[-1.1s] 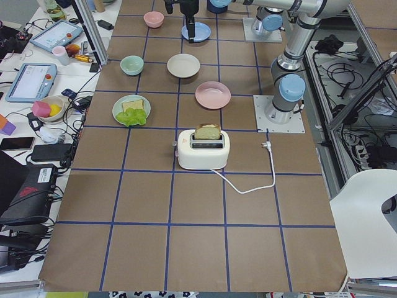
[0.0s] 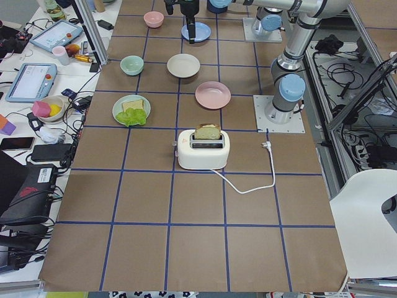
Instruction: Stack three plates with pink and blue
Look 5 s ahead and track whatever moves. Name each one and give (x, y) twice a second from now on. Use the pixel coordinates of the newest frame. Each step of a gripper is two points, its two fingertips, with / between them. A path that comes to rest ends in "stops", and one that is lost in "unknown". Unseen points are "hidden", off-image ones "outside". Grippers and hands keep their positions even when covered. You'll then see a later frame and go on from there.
pink plate: (213, 95) (213, 95) (213, 95) (213, 95) (213, 95) (211, 94) (208, 92) (206, 90) (193, 75) (181, 61) (182, 63)
blue plate: (196, 32) (196, 32) (196, 32) (196, 32) (196, 32) (194, 29) (191, 26) (188, 22) (186, 20) stops
right gripper: (192, 43)/(192, 41) (192, 46)/(191, 43) (192, 48)/(191, 45) (197, 60)/(196, 56) (206, 78)/(206, 74) (208, 84)/(208, 80) (205, 81)/(205, 78) (203, 77)/(203, 75) (190, 62)/(190, 59) (179, 47)/(179, 45) (179, 49)/(179, 46)
left gripper: outside outside outside outside (195, 25)/(195, 22) (193, 23)/(193, 20) (190, 19)/(190, 16) (188, 14)/(188, 12) (186, 12)/(186, 10) stops

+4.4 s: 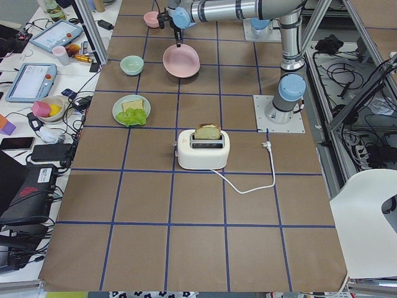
blue plate: (184, 19) (184, 19) (184, 19) (183, 23) (182, 32) (181, 41) (181, 48) (182, 54) (183, 60) stops
right gripper: (179, 47)/(179, 45) (179, 48)/(179, 45) (180, 50)/(180, 46) (178, 49)/(178, 45) (175, 47)/(175, 43) (172, 45)/(172, 41) (179, 47)/(179, 43) (186, 48)/(186, 45) (193, 50)/(193, 47) stops
left gripper: (184, 11)/(184, 9) (184, 11)/(184, 9) (184, 11)/(184, 9) (184, 15)/(184, 13) (184, 24)/(184, 21) (184, 32)/(184, 29) (184, 37)/(184, 35) (185, 43)/(185, 41) (185, 48)/(185, 46) outside outside

